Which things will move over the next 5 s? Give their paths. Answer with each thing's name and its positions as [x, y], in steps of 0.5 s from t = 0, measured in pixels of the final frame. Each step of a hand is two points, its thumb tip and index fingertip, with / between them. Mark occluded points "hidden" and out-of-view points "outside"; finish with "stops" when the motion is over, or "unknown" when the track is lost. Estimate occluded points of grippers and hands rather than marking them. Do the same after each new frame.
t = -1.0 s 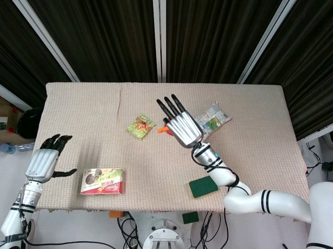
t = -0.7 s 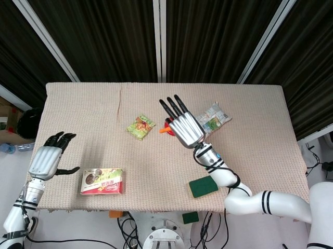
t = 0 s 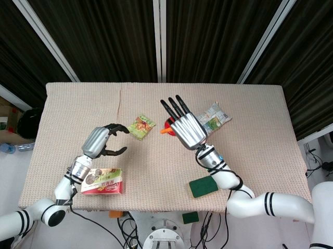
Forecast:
orange clay stick: [168, 130] [168, 133] [165, 135] [162, 137] [161, 138] [160, 139] [160, 139] [160, 140] [160, 140] [163, 139] [181, 129]
small orange clay piece: [162, 132] [163, 134] [161, 137] [158, 139] [156, 140] [155, 140] [155, 141] [155, 141] [155, 141] [151, 141] [135, 137]
left robot hand: [126, 148]/[129, 132] [142, 146]/[145, 134] [149, 146]/[151, 137] [154, 145]/[154, 138] [156, 145]/[155, 138] [156, 144]/[156, 138] [156, 143]/[156, 138] [156, 144]/[156, 139] [156, 144]/[155, 139] [152, 143]/[151, 139] [136, 139]/[134, 136]
right robot hand: [169, 120]/[161, 101] [168, 123]/[159, 104] [164, 127]/[155, 108] [160, 128]/[151, 111] [158, 130]/[149, 112] [157, 131]/[148, 113] [157, 131]/[148, 113] [158, 131]/[149, 114] [158, 131]/[149, 114] [162, 129]/[154, 112] [182, 119]/[175, 100]

